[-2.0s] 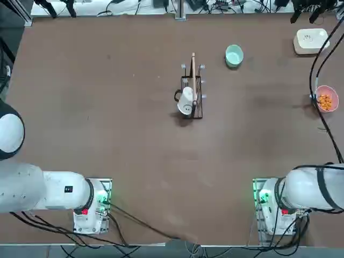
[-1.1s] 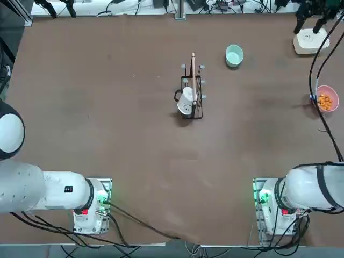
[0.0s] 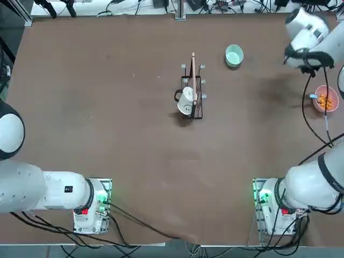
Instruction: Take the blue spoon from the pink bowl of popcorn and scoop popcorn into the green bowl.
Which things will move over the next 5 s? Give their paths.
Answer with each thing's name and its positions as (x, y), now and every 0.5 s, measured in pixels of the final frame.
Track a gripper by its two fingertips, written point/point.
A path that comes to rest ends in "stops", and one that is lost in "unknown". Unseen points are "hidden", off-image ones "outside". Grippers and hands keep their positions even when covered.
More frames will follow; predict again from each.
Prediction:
right gripper: (313, 77)/(328, 69) (310, 90)/(325, 82) (307, 97)/(321, 89) (306, 102)/(319, 94) (312, 99)/(317, 96) (315, 97)/(318, 95) (316, 96)/(319, 94) (318, 94)/(321, 91) (313, 83)/(316, 81) (309, 71)/(311, 70) (284, 61)/(287, 60)

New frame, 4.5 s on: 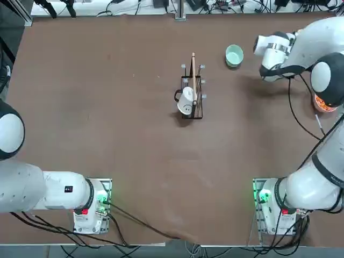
blue spoon: hidden hidden hidden hidden hidden hidden hidden hidden hidden (285, 65) (314, 79)
right gripper: (309, 71)/(311, 70) (284, 61)/(287, 60) (260, 51)/(262, 49) (245, 45)/(247, 43) (239, 44)/(242, 42) (234, 42)/(236, 41) (235, 38)/(237, 37) (238, 33)/(241, 32) (257, 44)/(260, 42) (283, 58)/(286, 57) (312, 71)/(316, 70)

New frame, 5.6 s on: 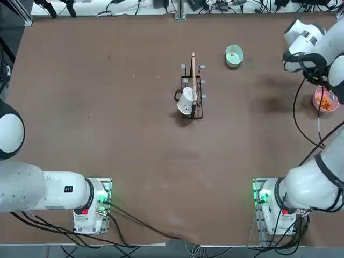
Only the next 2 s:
blue spoon: (328, 91) (320, 91) (319, 90) (318, 88) (318, 88)
right gripper: (325, 85)/(328, 84) (317, 89)/(321, 87) (306, 74)/(316, 74) (296, 59)/(311, 61) (290, 52)/(309, 54)

